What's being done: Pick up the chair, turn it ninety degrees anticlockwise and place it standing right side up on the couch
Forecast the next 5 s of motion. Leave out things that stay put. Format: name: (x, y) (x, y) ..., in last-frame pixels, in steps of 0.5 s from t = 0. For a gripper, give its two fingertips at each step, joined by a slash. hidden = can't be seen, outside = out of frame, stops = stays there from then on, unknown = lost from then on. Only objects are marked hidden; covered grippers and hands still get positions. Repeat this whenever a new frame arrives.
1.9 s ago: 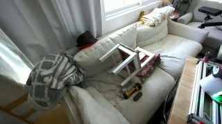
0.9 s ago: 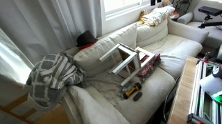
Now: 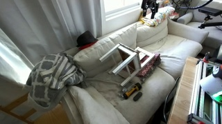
gripper: (152, 19)/(145, 17) (152, 20)/(144, 18) (147, 32)/(140, 32) (144, 35)/(138, 34) (144, 35)/(137, 34) (148, 42)/(143, 42) (148, 45)/(144, 45) (149, 46)/(145, 47) (151, 51)/(148, 53) (151, 53)/(147, 54) (150, 54)/(147, 56)

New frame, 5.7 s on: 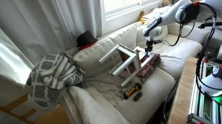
small white wooden chair: (127, 63) (126, 64) (124, 65) (122, 65) (119, 66) (116, 67) (114, 67) stops
gripper: (149, 55)/(147, 55) (148, 53)/(147, 54) (148, 52)/(146, 53) (147, 51)/(144, 50) (143, 51)/(140, 48) (138, 51)/(134, 48) (131, 49)/(127, 46) (130, 49)/(128, 49) (130, 49)/(129, 49) (129, 49)/(129, 49) (128, 49)/(128, 50)

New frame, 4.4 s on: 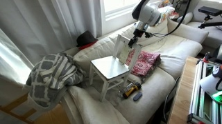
gripper: (130, 49)/(129, 49) (128, 49)/(127, 49) (131, 50)/(130, 52) (132, 51)/(131, 52) (132, 51)/(131, 51) (130, 48)/(130, 49) (126, 44)/(126, 44) (126, 46)/(126, 47) (126, 47)/(126, 47) (122, 46)/(123, 47) (122, 44)/(124, 45)

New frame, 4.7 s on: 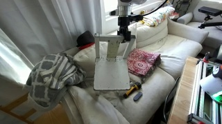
small white wooden chair: (113, 67) (113, 68) (112, 68) (111, 69) (110, 69) (110, 69) (110, 70) (109, 70) (108, 70) (106, 68) (104, 68)
gripper: (122, 45)/(124, 46) (122, 44)/(124, 44) (123, 46)/(125, 46) (119, 43)/(121, 43) (118, 46)/(120, 45) (119, 43)/(122, 43) (120, 41)/(123, 41) (115, 46)/(117, 46) (107, 42)/(111, 44) (103, 38)/(111, 42) (103, 37)/(108, 42)

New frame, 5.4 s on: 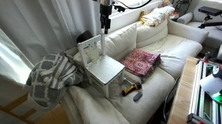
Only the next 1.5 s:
gripper: (103, 29)/(106, 34) (111, 19)/(113, 23) (127, 9)/(132, 10) outside

